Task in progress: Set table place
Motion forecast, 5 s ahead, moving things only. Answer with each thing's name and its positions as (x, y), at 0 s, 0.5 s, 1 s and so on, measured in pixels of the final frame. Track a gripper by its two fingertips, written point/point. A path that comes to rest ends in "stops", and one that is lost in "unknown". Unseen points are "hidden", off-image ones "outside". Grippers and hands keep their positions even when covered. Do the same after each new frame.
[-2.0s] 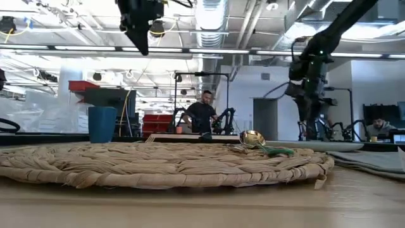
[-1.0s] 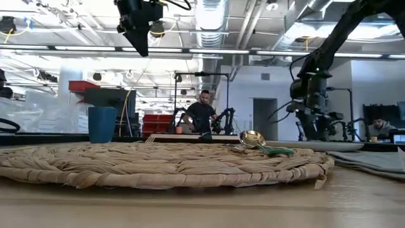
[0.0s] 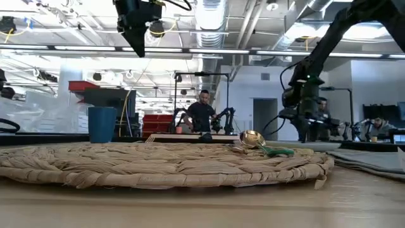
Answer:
pale round plate: (291, 146) (270, 141) (241, 126) (232, 133) (234, 142) (234, 142) (234, 142) (230, 141) (211, 134) (182, 133) (174, 136)
left gripper: (140, 57)/(144, 57) (139, 58)/(142, 57) (135, 54)/(139, 54) (132, 52)/(135, 51) stops
right gripper: (302, 143)/(311, 144) (299, 137)/(302, 136) (269, 97)/(271, 96) (259, 84)/(262, 82) (264, 103)/(270, 104) (269, 124)/(278, 128) (266, 134)/(277, 139) (262, 135)/(274, 139) (248, 122)/(255, 124) (232, 105)/(235, 105) (233, 108)/(236, 109)

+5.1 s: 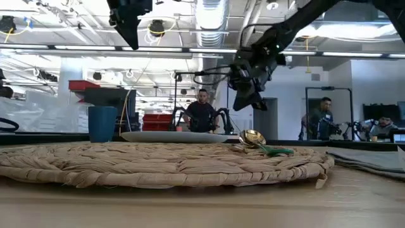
pale round plate: (174, 137) (174, 137) (174, 137) (174, 137) (171, 137) (162, 137) (156, 137) (154, 137) stops
left gripper: (134, 50)/(137, 49) (135, 49)/(139, 49) (134, 49)/(138, 49) (133, 49)/(137, 49) (133, 49)/(137, 49) (134, 49)/(138, 49) (128, 61)/(132, 60) (117, 81)/(121, 78) (106, 101)/(111, 97) (92, 112)/(104, 108) (90, 128)/(103, 118)
right gripper: (234, 110)/(237, 111) (225, 113)/(236, 126) (219, 118)/(232, 131) (212, 124)/(227, 136) (208, 126)/(221, 140) (209, 129)/(215, 137) (220, 118)/(222, 121) (237, 95)/(239, 98) (253, 73)/(255, 75) (265, 56)/(267, 58) (265, 51)/(266, 58)

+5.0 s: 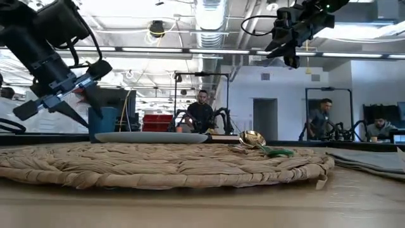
pale round plate: (151, 137) (151, 137) (159, 137) (171, 116) (193, 65) (150, 110) (146, 109) (147, 108) (144, 127) (142, 139) (142, 139)
left gripper: (90, 128)/(103, 118) (85, 137)/(100, 129) (108, 141)/(116, 131) (121, 124)/(124, 115) (139, 80)/(134, 68) (86, 108)/(85, 92) (77, 115)/(71, 92) (61, 110)/(65, 90) (48, 98)/(61, 82) (37, 73)/(53, 61) (60, 61)/(73, 45)
right gripper: (265, 51)/(266, 58) (263, 49)/(265, 56) (261, 46)/(262, 53) (260, 45)/(261, 52) (260, 46)/(261, 53) (263, 49)/(265, 55) (263, 48)/(265, 55) (264, 41)/(265, 47) (269, 42)/(277, 56) (294, 57)/(316, 75) (352, 93)/(386, 106)

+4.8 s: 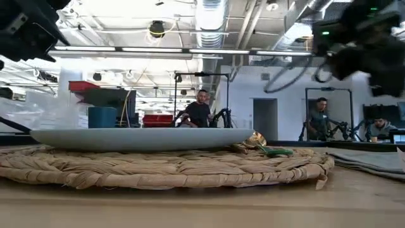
grey cloth napkin: (378, 162) (378, 162) (378, 162) (378, 162) (383, 162) (391, 162) (394, 161) (372, 160) (366, 160) stops
left gripper: (56, 61)/(70, 45) (66, 61)/(78, 45) (66, 63)/(78, 47) (66, 64)/(77, 49) (66, 66)/(77, 51) (65, 68)/(76, 53) (61, 70)/(72, 55) (56, 73)/(68, 58) (55, 75)/(67, 59) (55, 77)/(66, 61) (47, 77)/(58, 60)
right gripper: (339, 77)/(375, 94) (373, 117)/(402, 125) outside outside outside outside outside (378, 149)/(386, 150) (387, 127)/(394, 128) (378, 124)/(385, 125) outside

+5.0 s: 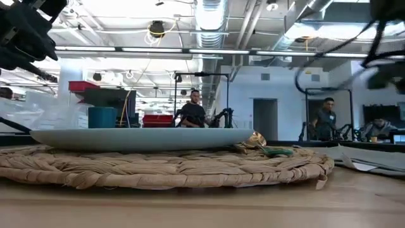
left gripper: (47, 77)/(58, 60) (44, 80)/(55, 64) (41, 83)/(53, 68) (39, 85)/(51, 72) (36, 85)/(49, 72) (32, 85)/(46, 72) (28, 86)/(42, 73) (26, 87)/(39, 73) stops
right gripper: outside outside outside outside outside (325, 113)/(340, 116) (364, 112)/(377, 115) (392, 111)/(404, 114) outside outside outside

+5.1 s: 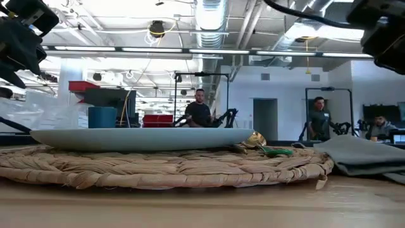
grey cloth napkin: (370, 156) (370, 156) (370, 156) (370, 156) (370, 156) (373, 152) (376, 147) (377, 149) (376, 152) stops

